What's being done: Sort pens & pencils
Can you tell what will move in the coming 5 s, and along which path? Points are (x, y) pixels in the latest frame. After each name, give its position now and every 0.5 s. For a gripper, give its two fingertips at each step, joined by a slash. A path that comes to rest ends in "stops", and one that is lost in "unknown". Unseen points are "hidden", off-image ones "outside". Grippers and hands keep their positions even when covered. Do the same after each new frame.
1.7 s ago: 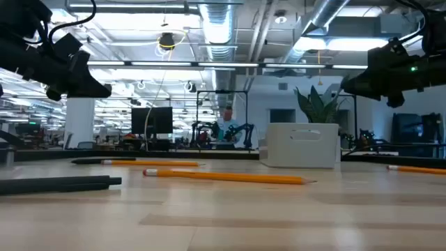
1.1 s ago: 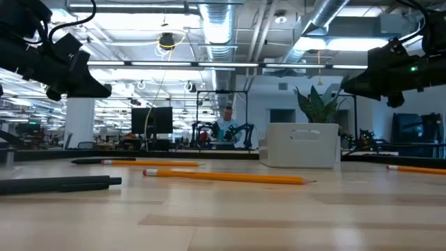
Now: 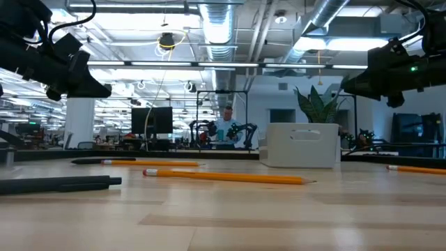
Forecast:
robot's left gripper: (108, 98)/(110, 97) (108, 98)/(110, 97) (108, 98)/(110, 97) (108, 98)/(110, 97) (109, 97)/(111, 96) (109, 97)/(111, 96) (109, 97)/(111, 96) (108, 97)/(110, 95) (110, 94)/(112, 93) (118, 76)/(119, 74) (121, 53)/(121, 49)
robot's right gripper: (342, 88)/(345, 92) (342, 88)/(345, 92) (342, 88)/(345, 92) (342, 88)/(345, 92) (342, 88)/(346, 92) (343, 77)/(346, 83) (342, 73)/(348, 83) (342, 69)/(349, 82) (343, 54)/(347, 66) (335, 63)/(339, 75) (323, 61)/(322, 75)

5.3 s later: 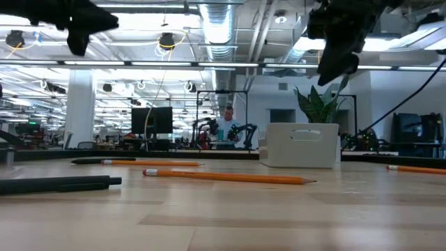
robot's left gripper: (120, 26)/(120, 22) (117, 20)/(116, 15) (113, 38)/(112, 26) (115, 22)/(107, 1) outside outside (99, 18)/outside (47, 37)/(35, 14) outside outside outside
robot's right gripper: (319, 73)/(320, 86) (313, 79)/(315, 91) (301, 74)/(304, 86) (301, 76)/(304, 87) (301, 76)/(304, 87) (300, 75)/(304, 86) (294, 72)/(298, 83) (295, 73)/(298, 83) (296, 73)/(299, 84) (296, 72)/(299, 83) (298, 70)/(299, 81)

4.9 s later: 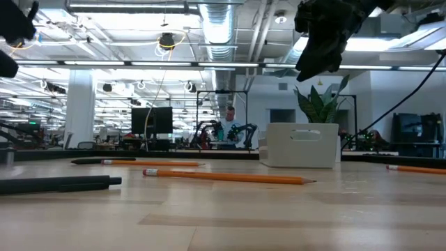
white plastic bin: hidden hidden hidden hidden hidden hidden (104, 51) (164, 90) (194, 125) (198, 140) (210, 139)
robot's left gripper: outside outside outside outside outside (60, 83)/(60, 83) (143, 71)/(143, 71) (185, 89)/(185, 89) (206, 113)/(206, 113) (211, 132)/(211, 132) (219, 132)/(219, 132)

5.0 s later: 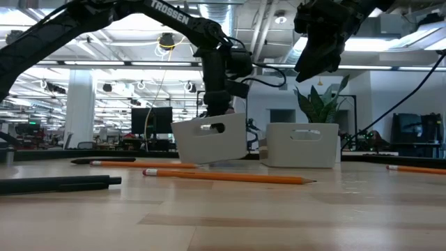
robot's left gripper: (219, 132)/(219, 132) (219, 132)/(219, 132) (220, 132)/(220, 132) (220, 132)/(220, 132) (216, 127)/(216, 127) (223, 69)/(224, 68) outside (239, 7)/(240, 2) (187, 25)/(188, 21) (162, 39)/(162, 35) (158, 56)/(158, 52)
robot's right gripper: (297, 71)/(298, 81) (297, 71)/(298, 81) (297, 71)/(298, 81) (297, 71)/(298, 81) (297, 71)/(298, 81) (297, 71)/(299, 82) (317, 84)/(321, 94) (319, 83)/(322, 93) (356, 95)/(367, 103) (377, 102)/(393, 104) (404, 120)/(422, 120)

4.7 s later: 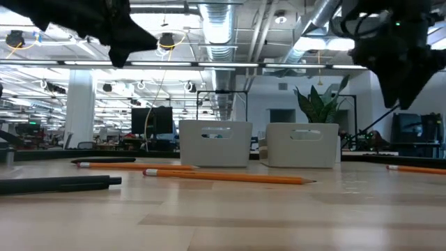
orange pencil: (431, 171) (431, 171) (431, 171) (431, 171) (431, 171) (431, 171) (431, 171) (431, 171) (423, 156) (406, 119) (365, 92)
robot's left gripper: (158, 49)/(158, 45) (156, 56)/(156, 52) (152, 57)/(151, 53) (149, 63)/(149, 59) (149, 63)/(149, 59) (149, 64)/(149, 60) (149, 64)/(149, 60) (149, 64)/(149, 60) (149, 64)/(149, 60) (147, 69)/(148, 65) (147, 69)/(147, 65)
robot's right gripper: (390, 107)/(406, 109) (398, 121)/(415, 122) (392, 122)/(410, 122) (403, 148)/(422, 147) (416, 170)/(436, 170) (422, 174)/(439, 174) (428, 175)/(437, 175) (432, 175)/(437, 175) (426, 168)/(431, 169) (394, 131)/(398, 132) (336, 85)/(339, 88)

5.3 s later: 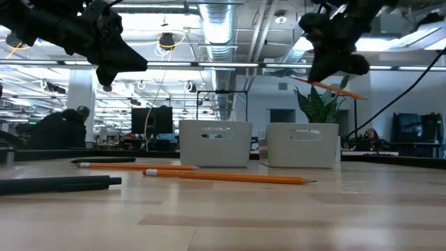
orange pencil: (329, 88) (300, 105) (302, 124) (304, 137) hidden hidden hidden hidden hidden hidden hidden
robot's left gripper: (147, 69)/(147, 65) (147, 69)/(147, 66) (146, 73)/(146, 69) (144, 76)/(145, 72) (143, 78)/(143, 74) (143, 78)/(143, 75) (143, 78)/(143, 75) (143, 78)/(143, 75) (143, 78)/(143, 75) (141, 81)/(142, 77) (141, 81)/(141, 78)
robot's right gripper: (310, 82)/(312, 85) (287, 98)/(289, 100) (286, 130)/(289, 131) (286, 133)/(289, 134) (288, 134)/(291, 135) (287, 133)/(291, 135) (290, 135)/(294, 136) (290, 135)/(294, 136) (290, 134)/(294, 136) (289, 134)/(295, 136) (279, 121)/(289, 126)

